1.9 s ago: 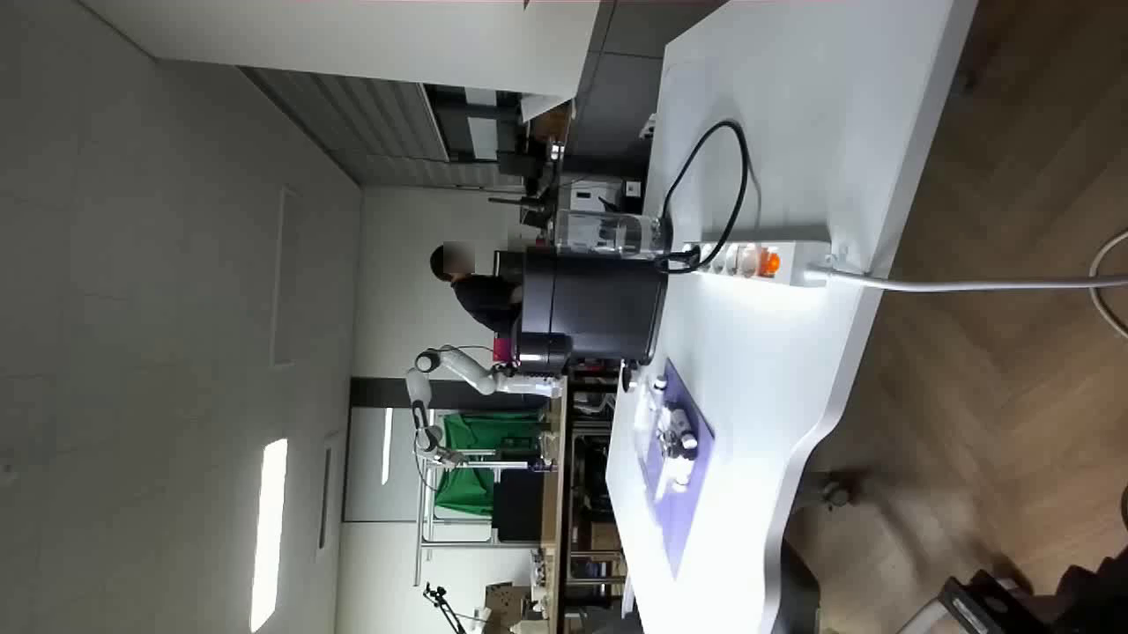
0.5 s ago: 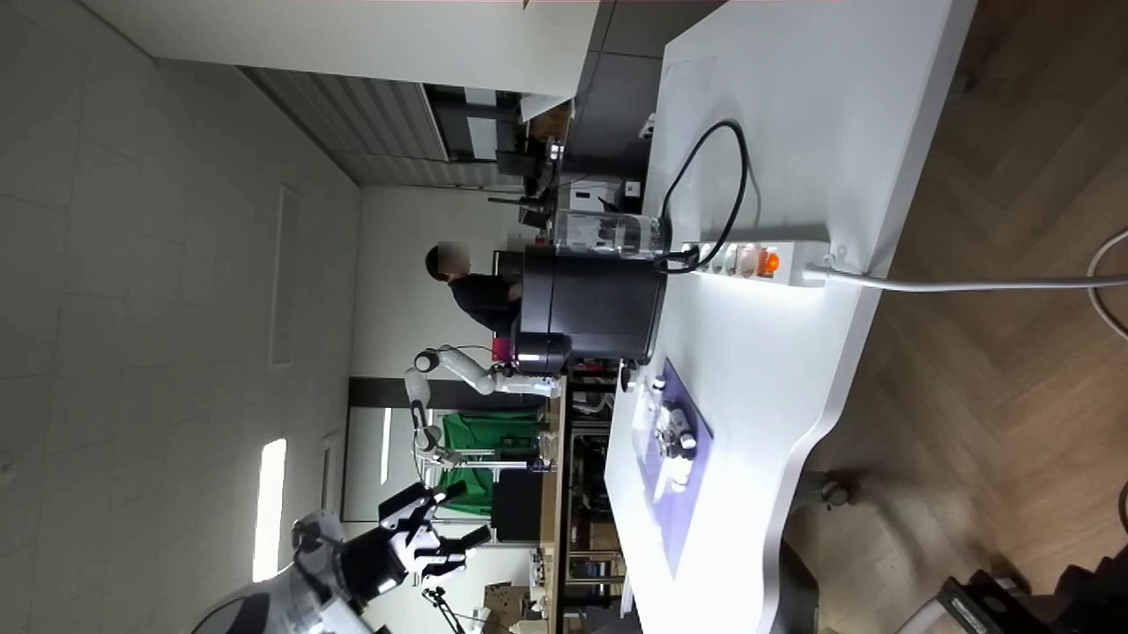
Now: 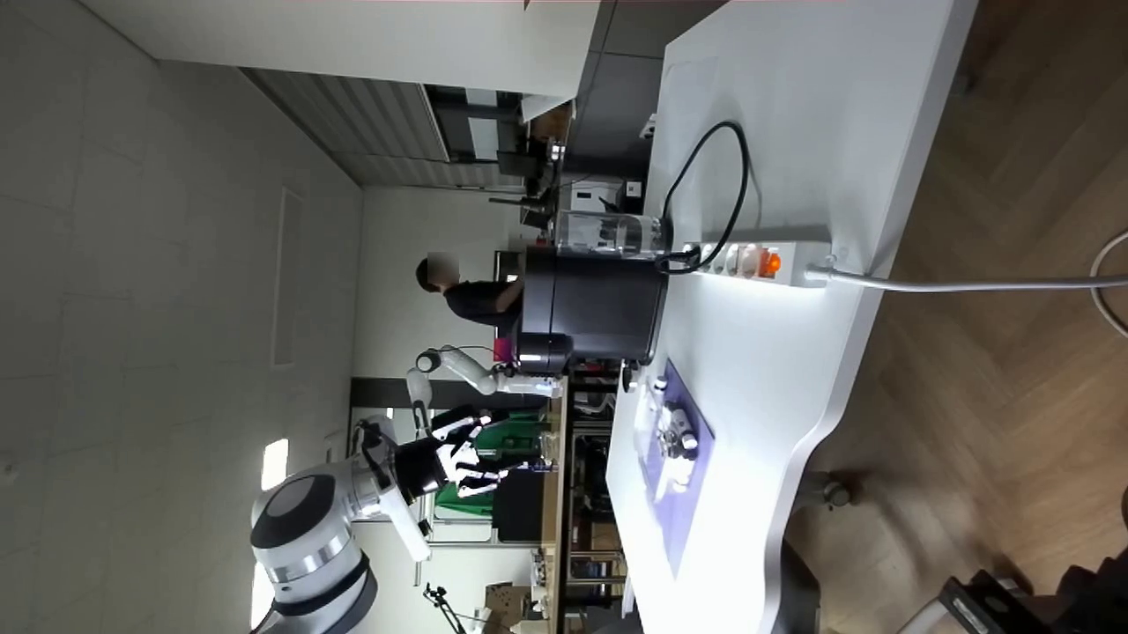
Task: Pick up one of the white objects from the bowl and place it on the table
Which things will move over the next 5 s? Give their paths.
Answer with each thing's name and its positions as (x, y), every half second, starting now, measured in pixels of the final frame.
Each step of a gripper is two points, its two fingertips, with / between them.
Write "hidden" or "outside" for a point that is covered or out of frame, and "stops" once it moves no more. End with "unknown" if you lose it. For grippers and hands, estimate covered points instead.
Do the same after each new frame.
gripper: (508, 414)/(520, 455) (506, 419)/(519, 460) (510, 403)/(520, 445) (535, 321)/(541, 363) (568, 302)/(574, 343) (595, 328)/(606, 369) (601, 341)/(613, 381) (613, 343)/(624, 384) (614, 344)/(625, 385) (623, 350)/(636, 387) (638, 362)/(648, 399)

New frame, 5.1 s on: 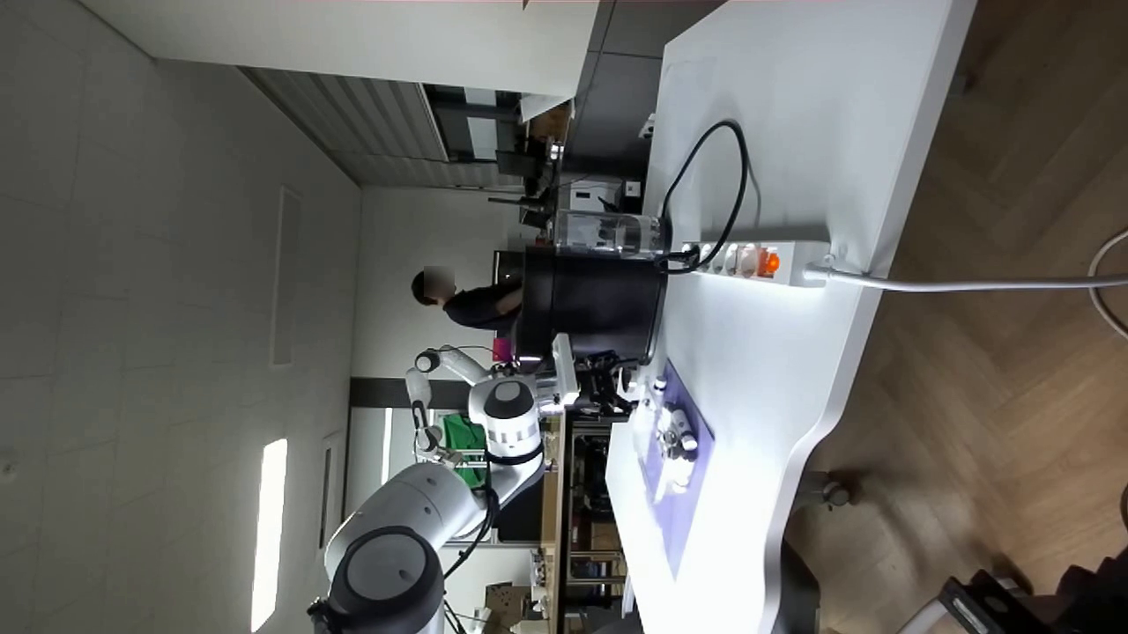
gripper: (638, 363)/(648, 400) (638, 365)/(649, 400) (642, 371)/(650, 407) (650, 373)/(659, 408) (649, 372)/(659, 408) (640, 369)/(649, 404) (637, 365)/(648, 399) (641, 366)/(652, 401) (653, 375)/(659, 412) (652, 376)/(658, 405) (662, 390)/(664, 403)

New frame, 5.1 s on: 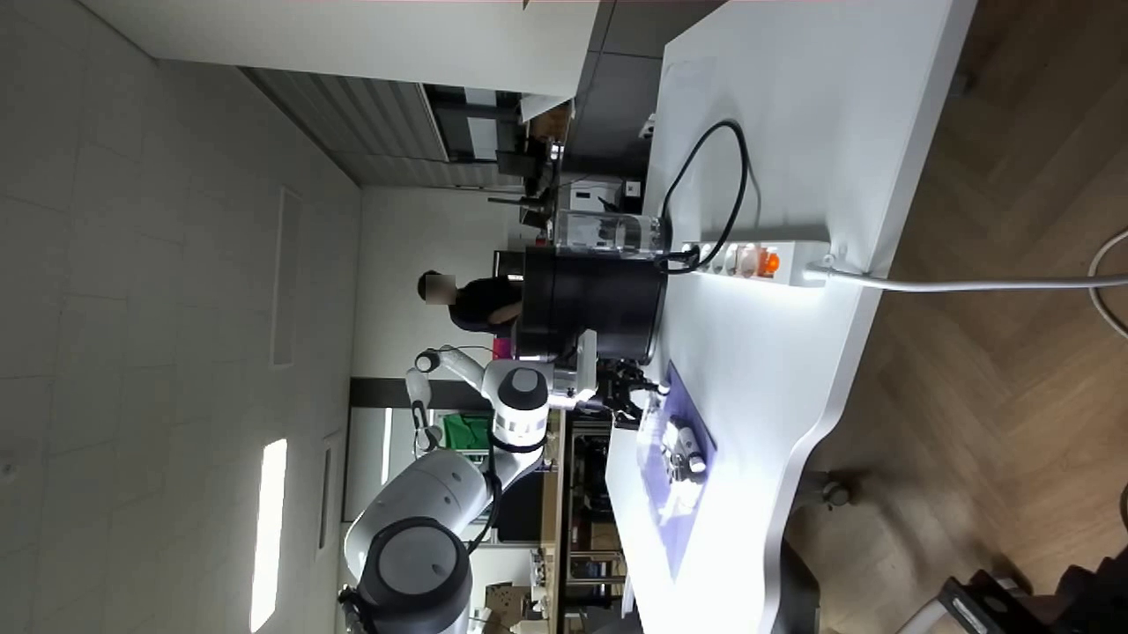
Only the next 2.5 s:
small white capsule: (663, 391) (663, 391) (657, 391) (604, 399) (610, 417) (633, 433)
gripper: (664, 389)/(665, 406) (665, 384)/(666, 411) (661, 385)/(661, 397) (605, 389)/(605, 400) (602, 422)/(597, 434) (644, 427)/(636, 450)

